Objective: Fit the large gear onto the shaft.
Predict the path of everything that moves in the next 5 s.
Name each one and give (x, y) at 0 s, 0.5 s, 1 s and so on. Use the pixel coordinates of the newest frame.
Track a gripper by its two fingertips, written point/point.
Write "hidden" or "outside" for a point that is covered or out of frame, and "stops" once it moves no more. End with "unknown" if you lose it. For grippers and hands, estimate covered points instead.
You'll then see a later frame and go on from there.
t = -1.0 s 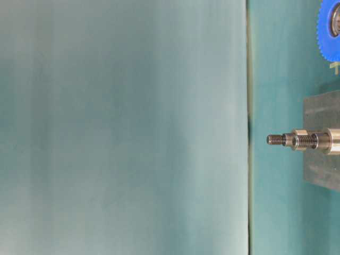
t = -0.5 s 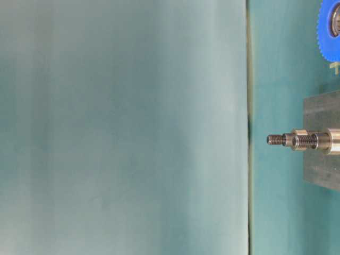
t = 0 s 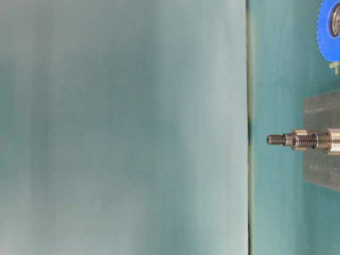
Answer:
large blue gear: (338, 24) (338, 24) (338, 24) (338, 24) (338, 24) (338, 24) (317, 37) (280, 67) (275, 94) (271, 121) (270, 138)
black robot gripper: outside outside outside (318, 15)/(311, 9) (334, 20)/(328, 15) (339, 19)/(336, 18) (313, 33)/(309, 32) (268, 66)/(264, 63) (265, 93)/(261, 89) (261, 120)/(257, 116) (260, 138)/(255, 131)

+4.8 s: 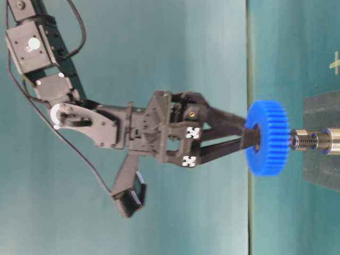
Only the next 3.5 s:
large blue gear: (268, 138) (274, 139) (280, 139) (284, 140) stops
black robot gripper: (259, 137)/(255, 132) (262, 139)/(256, 131) (266, 140)/(257, 130) (269, 138)/(259, 127) (273, 125)/(262, 114) (250, 89)/(242, 82) (212, 37)/(209, 33) (202, 15)/(200, 10)

